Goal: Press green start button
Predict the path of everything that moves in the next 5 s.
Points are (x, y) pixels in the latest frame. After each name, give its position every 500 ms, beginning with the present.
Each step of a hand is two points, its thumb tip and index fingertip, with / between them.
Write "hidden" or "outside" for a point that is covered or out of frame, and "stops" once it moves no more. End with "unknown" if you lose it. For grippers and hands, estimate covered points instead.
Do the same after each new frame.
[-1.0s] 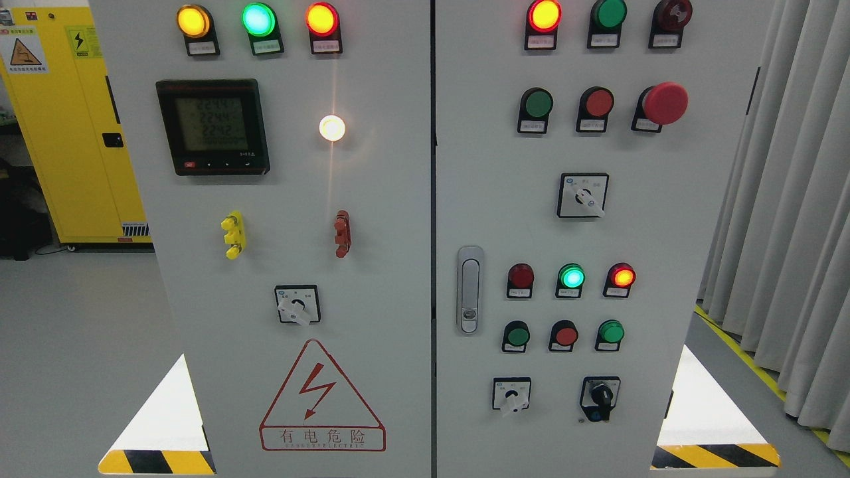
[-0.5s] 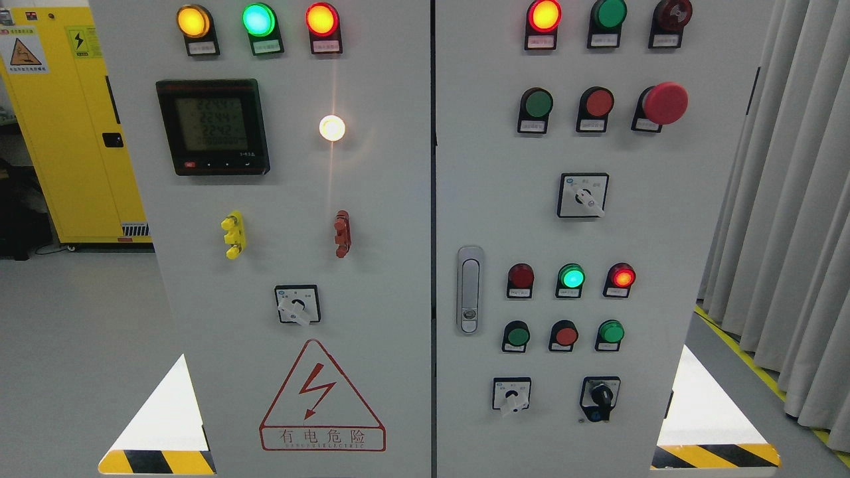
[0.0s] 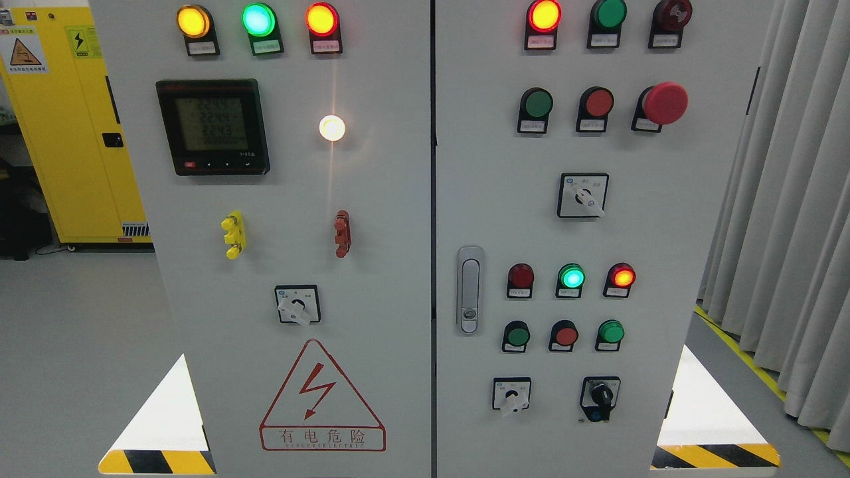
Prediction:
robot hand: outside outside outside outside outside (534, 477)/(530, 428) (530, 453)/(523, 362) (531, 436)/(523, 351) (529, 429)/(522, 347) (527, 422)/(522, 343) (525, 416)/(522, 339)

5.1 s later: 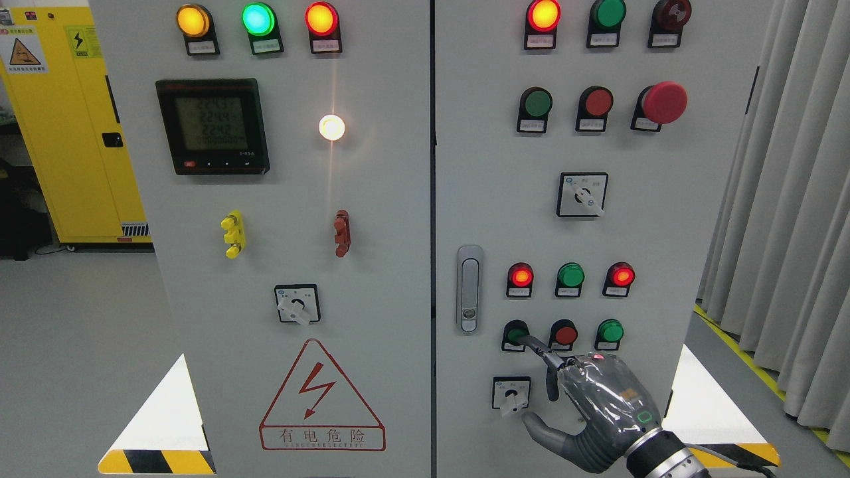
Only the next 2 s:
robot hand: (525, 414)/(522, 339) (523, 417)/(521, 341) (522, 442)/(524, 358) (528, 466)/(531, 378) (534, 477)/(534, 388)

